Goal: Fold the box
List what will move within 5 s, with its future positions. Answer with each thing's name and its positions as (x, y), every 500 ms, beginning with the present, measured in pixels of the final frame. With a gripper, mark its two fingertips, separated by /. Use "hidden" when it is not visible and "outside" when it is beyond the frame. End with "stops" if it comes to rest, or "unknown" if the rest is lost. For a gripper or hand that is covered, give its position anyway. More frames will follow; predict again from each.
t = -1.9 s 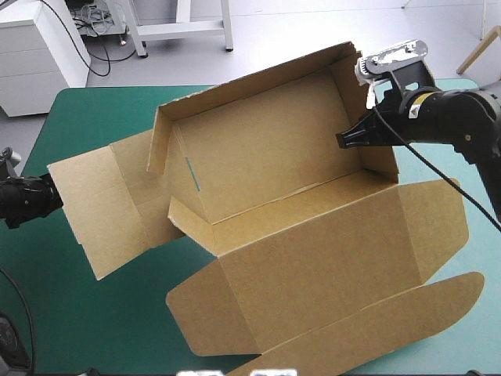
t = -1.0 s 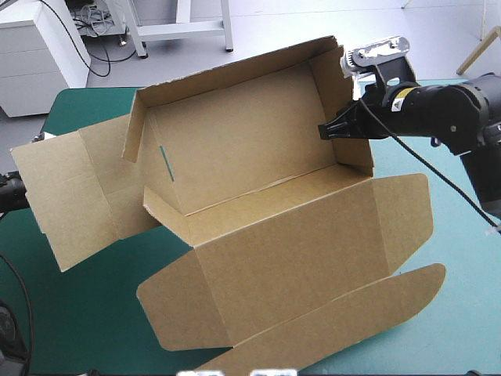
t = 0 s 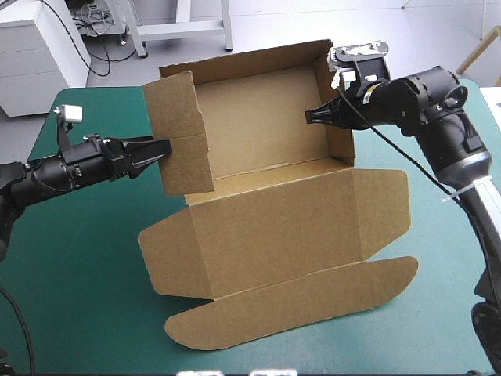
brown cardboard box: (274, 197) (281, 201) (287, 204) (281, 200) (273, 194) (268, 216) (265, 253) (266, 255) (265, 253) stops
left gripper: (169, 143)/(171, 150) (176, 145)/(186, 151) (183, 146)/(202, 153) (186, 145)/(203, 152) (178, 138)/(189, 140) (184, 149)/(192, 151) (197, 172)/(204, 173) (198, 177)/(205, 178) (196, 176)/(213, 177) (191, 155)/(225, 157) (174, 121)/(204, 129)
right gripper: (325, 112)/(333, 110) (325, 113)/(333, 111) (325, 114)/(333, 112) (323, 113)/(332, 111) (326, 113)/(334, 111) (326, 136)/(333, 135) (324, 171)/(331, 171) (322, 176)/(331, 176) (313, 177)/(338, 175) (303, 169)/(345, 165) (303, 157)/(346, 153)

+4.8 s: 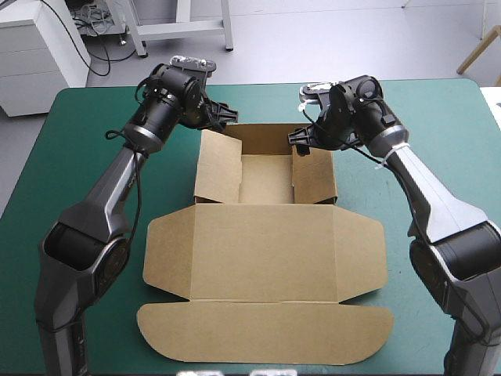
brown cardboard box: (265, 250) (265, 250) (265, 250) (265, 250) (265, 251) (323, 238) (415, 217) (442, 211) stops
left gripper: (193, 124)/(223, 125) (153, 118)/(183, 132) (111, 115)/(141, 142) (63, 199)/(86, 247) (51, 243)/(67, 300) (47, 249)/(64, 306) (43, 247)/(62, 304) (41, 246)/(61, 303) (41, 247)/(61, 304) (39, 255)/(57, 316) (53, 282)/(68, 353)
right gripper: (302, 153)/(344, 148) (305, 162)/(347, 158) (307, 172)/(350, 167) (301, 181)/(343, 178) (315, 179)/(334, 178) outside outside outside outside (426, 168)/(465, 150) (409, 273)/(435, 225)

